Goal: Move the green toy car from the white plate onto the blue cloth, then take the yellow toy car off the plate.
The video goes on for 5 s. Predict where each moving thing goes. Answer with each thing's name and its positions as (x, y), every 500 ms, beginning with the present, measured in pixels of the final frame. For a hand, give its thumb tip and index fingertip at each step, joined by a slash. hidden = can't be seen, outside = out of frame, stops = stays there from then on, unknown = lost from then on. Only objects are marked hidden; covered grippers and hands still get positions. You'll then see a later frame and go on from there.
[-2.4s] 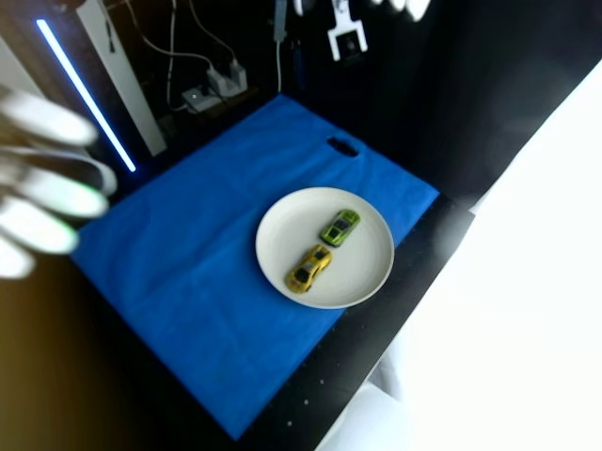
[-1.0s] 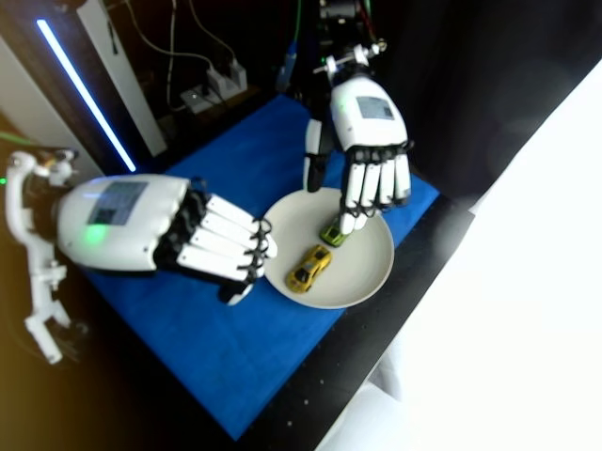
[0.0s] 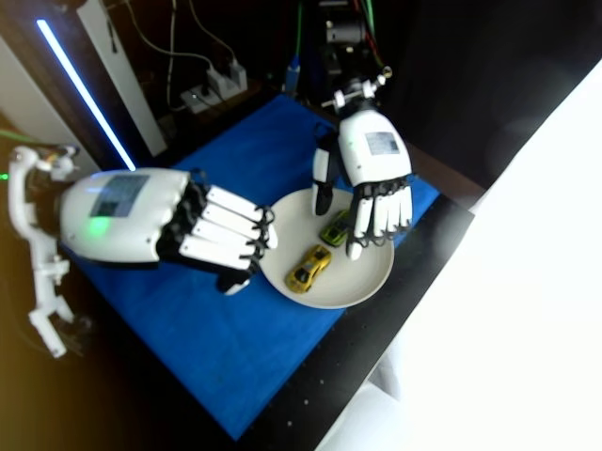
green toy car: (340, 227) (341, 227) (341, 225) (337, 218) (330, 209) hidden hidden hidden (266, 167) stops
left robot hand: (224, 216)/(273, 235) (224, 214)/(272, 232) (224, 212)/(272, 231) (223, 211)/(270, 230) (222, 210)/(267, 229) (221, 210)/(264, 231) (223, 211)/(270, 231) (227, 225)/(273, 245) (242, 235)/(289, 261) (282, 235)/(326, 254) (301, 242)/(335, 252)
right robot hand: (321, 211)/(354, 256) (322, 216)/(354, 259) (325, 220)/(352, 250) (323, 216)/(346, 236) (315, 207)/(339, 225) (293, 172)/(302, 183) (258, 141)/(262, 153) (250, 138)/(267, 156) (242, 116)/(295, 158) (253, 116)/(305, 155) (255, 119)/(304, 154)

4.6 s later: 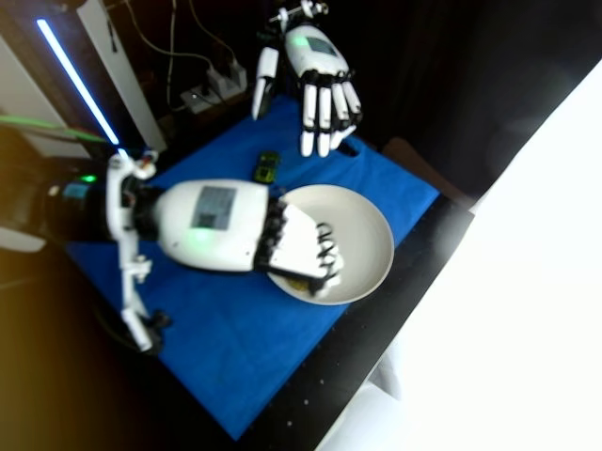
left robot hand: (292, 235)/(335, 252) (303, 243)/(335, 252) (305, 245)/(339, 253) (302, 246)/(337, 252) (300, 250)/(334, 257) (299, 254)/(330, 262) (300, 259)/(329, 266) (302, 260)/(329, 264) (299, 258)/(326, 261) (278, 250)/(306, 256) (237, 225)/(265, 230)
right robot hand: (256, 117)/(307, 154) (255, 119)/(304, 154) (257, 119)/(304, 153) (260, 120)/(304, 153) (260, 119)/(304, 152) (260, 119)/(304, 151) (262, 122)/(301, 151) stops

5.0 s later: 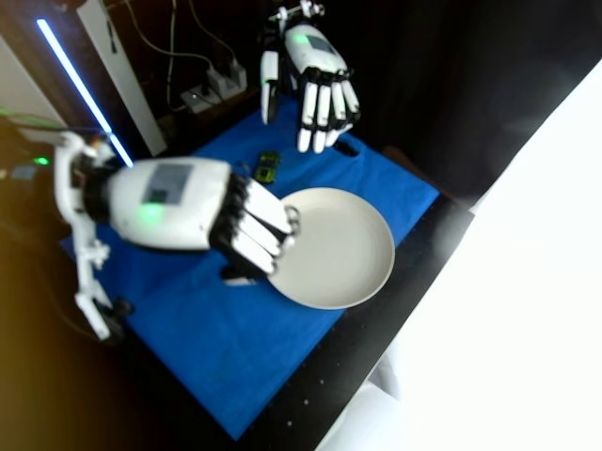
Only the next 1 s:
left robot hand: (237, 225)/(265, 230) (192, 207)/(220, 209) (212, 168)/(244, 178)

